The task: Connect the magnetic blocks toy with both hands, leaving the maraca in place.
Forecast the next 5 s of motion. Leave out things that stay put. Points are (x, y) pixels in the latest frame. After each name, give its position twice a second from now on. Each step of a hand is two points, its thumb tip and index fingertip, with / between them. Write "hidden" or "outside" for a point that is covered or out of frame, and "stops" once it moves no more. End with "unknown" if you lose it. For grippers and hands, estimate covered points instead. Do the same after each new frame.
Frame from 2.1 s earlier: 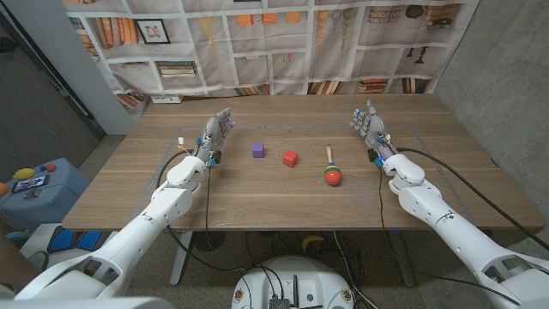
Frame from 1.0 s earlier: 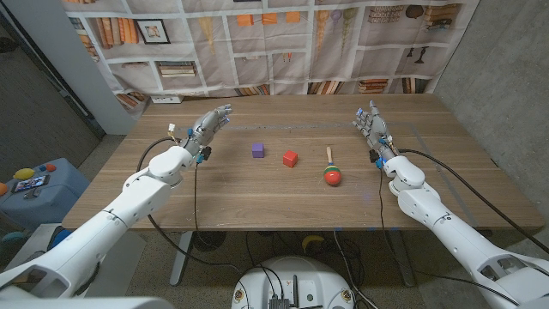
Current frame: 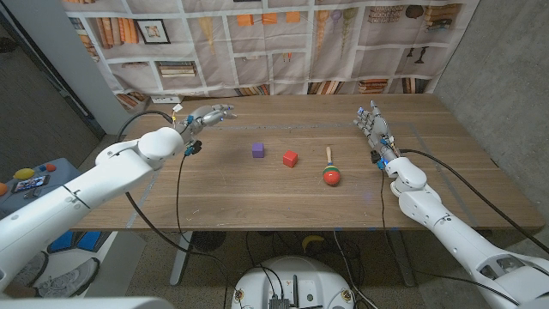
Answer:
left robot hand: (237, 116)/(233, 107) (241, 125)/(238, 112) (242, 129)/(242, 112) (244, 133)/(246, 113) (247, 139)/(250, 119) (252, 144)/(253, 126) (257, 147)/(255, 130) (259, 151)/(257, 135) (260, 153)/(258, 138) stops

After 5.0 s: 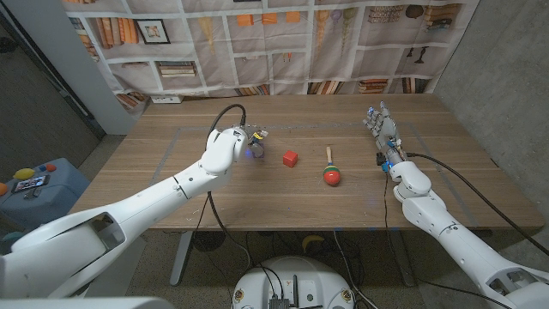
left robot hand: (260, 155)/(259, 140) (260, 156)/(259, 141) (260, 157)/(259, 143) (258, 155)/(258, 141) (255, 150)/(255, 137) (253, 148)/(252, 135) (253, 148)/(251, 134) (253, 149)/(250, 135) stops
right robot hand: (382, 101)/(371, 108) (382, 102)/(371, 107) (383, 103)/(371, 108) (382, 101)/(371, 106) (375, 98)/(366, 104) (360, 99)/(354, 102) (347, 106)/(342, 101) (334, 111)/(332, 100) (322, 117)/(323, 101) (315, 123)/(314, 102) (310, 129)/(303, 104)

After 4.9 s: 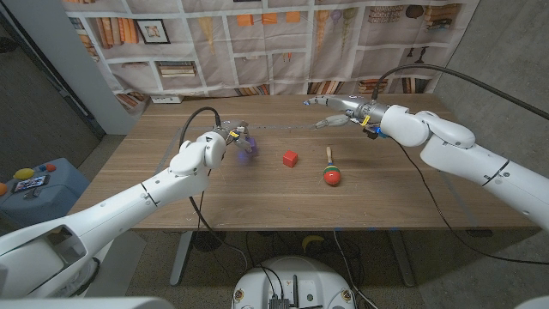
right robot hand: (311, 128)/(305, 103) (309, 132)/(296, 108) (307, 136)/(288, 114) (305, 141)/(283, 120) (305, 147)/(282, 127) (305, 151)/(281, 133) (304, 155)/(280, 139) (303, 159)/(280, 145) (300, 161)/(278, 149) (298, 162)/(278, 152) (295, 161)/(279, 152)

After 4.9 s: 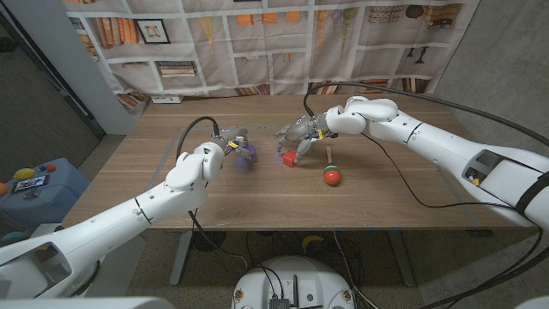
purple magnetic cube: (249, 151) (250, 152) (252, 152) (254, 151) (256, 149) (257, 146) (259, 144) (262, 144) (265, 142) stops
red magnetic cube: (290, 159) (289, 158) (289, 158) (290, 155) (292, 150) (294, 146) (297, 142) (295, 140) (293, 139) (290, 138) (287, 139)
left robot hand: (250, 159)/(246, 143) (252, 160)/(248, 144) (254, 159)/(249, 144) (255, 158)/(252, 144) (257, 155)/(254, 141) (259, 153)/(256, 139) (260, 150)/(256, 137) (263, 148)/(258, 136) (265, 146)/(261, 135) stops
right robot hand: (295, 161)/(279, 152) (294, 161)/(282, 152) (293, 161)/(284, 151) (293, 158)/(285, 147) (293, 153)/(288, 142) (294, 149)/(291, 138) (296, 145)/(294, 134) (296, 141)/(292, 131) (294, 141)/(289, 130) (291, 142)/(287, 130) (288, 142)/(283, 130)

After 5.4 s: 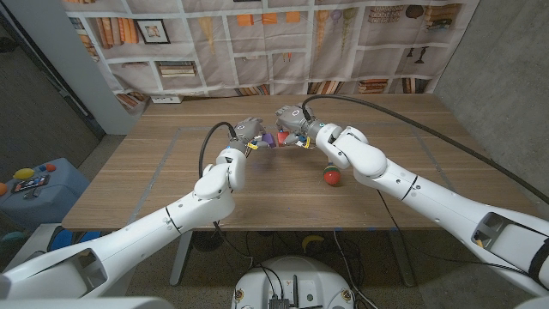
red magnetic cube: (284, 139) (282, 139) (280, 140) (279, 139) (278, 138) (278, 136) (278, 136) (277, 137) (275, 136) stops
right robot hand: (285, 142)/(280, 130) (283, 143)/(279, 131) (282, 143)/(277, 132) (281, 143)/(275, 131) (280, 142)/(274, 130) (280, 142)/(272, 127) (280, 142)/(269, 124) (280, 143)/(271, 119) (281, 143)/(273, 119) (285, 143)/(279, 119) (289, 140)/(284, 117)

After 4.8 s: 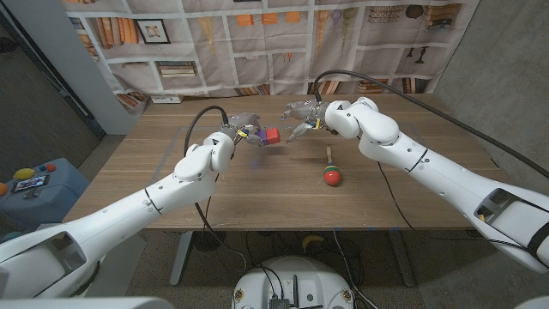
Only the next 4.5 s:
purple magnetic cube: (262, 137) (259, 140) (257, 142) (255, 145) (255, 149) (256, 153) stops
red magnetic cube: (272, 136) (270, 138) (268, 141) (266, 144) (267, 148) (267, 152) stops
left robot hand: (260, 143)/(259, 130) (258, 146)/(257, 132) (256, 149)/(256, 135) (255, 152)/(254, 137) (255, 156)/(254, 141) (256, 161)/(255, 145) (256, 162)/(255, 146) (256, 161)/(255, 145) (256, 159)/(255, 144) (258, 152)/(255, 139)
right robot hand: (287, 142)/(282, 118) (290, 137)/(287, 116) (294, 132)/(291, 113) (297, 126)/(296, 110) (301, 123)/(300, 109) (305, 120)/(305, 107) (308, 117)/(308, 106) (310, 117)/(311, 106) (312, 116)/(313, 106) (316, 113)/(318, 105)

